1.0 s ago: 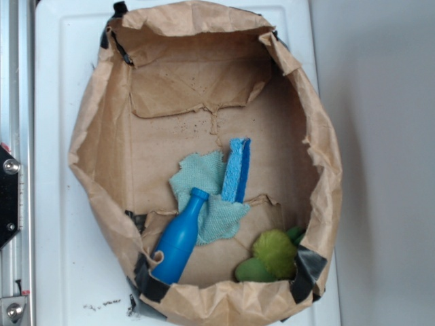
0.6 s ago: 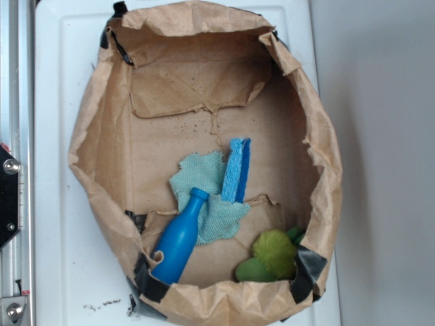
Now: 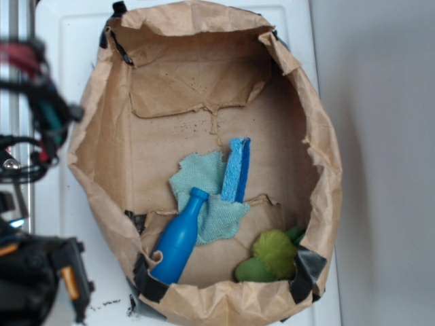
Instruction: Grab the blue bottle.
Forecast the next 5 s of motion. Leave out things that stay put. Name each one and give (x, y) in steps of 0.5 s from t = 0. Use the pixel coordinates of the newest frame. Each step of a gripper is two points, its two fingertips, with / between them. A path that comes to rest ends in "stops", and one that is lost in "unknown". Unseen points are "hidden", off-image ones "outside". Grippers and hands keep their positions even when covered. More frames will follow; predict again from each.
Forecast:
blue plastic bottle: (177, 239) (177, 239) hidden (177, 239) (177, 239) (175, 238) (164, 232) (162, 231) (160, 230) (156, 228) (154, 227)
black robot gripper: (19, 240)/(76, 285) (67, 186)/(120, 225) (150, 185)/(204, 229) (171, 167)/(225, 211) (157, 177)/(209, 222) (175, 183)/(222, 224) (140, 209)/(189, 246) (139, 212)/(188, 248) (138, 212)/(187, 247) (134, 212)/(182, 244) (133, 213)/(176, 240)

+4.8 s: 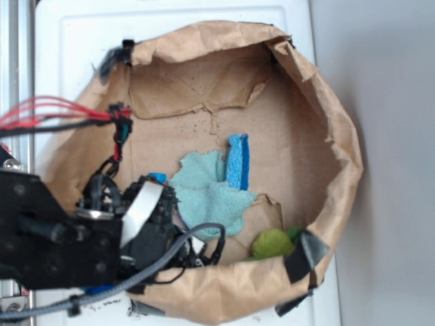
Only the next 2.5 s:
blue plastic bottle: (154, 226) (154, 227) (155, 228) (155, 227) (171, 224) hidden
black robot gripper: (131, 211)/(178, 241) (135, 216)/(174, 238) (137, 218)/(173, 238) (136, 216)/(173, 238) (153, 210)/(191, 234) (192, 201)/(233, 227)

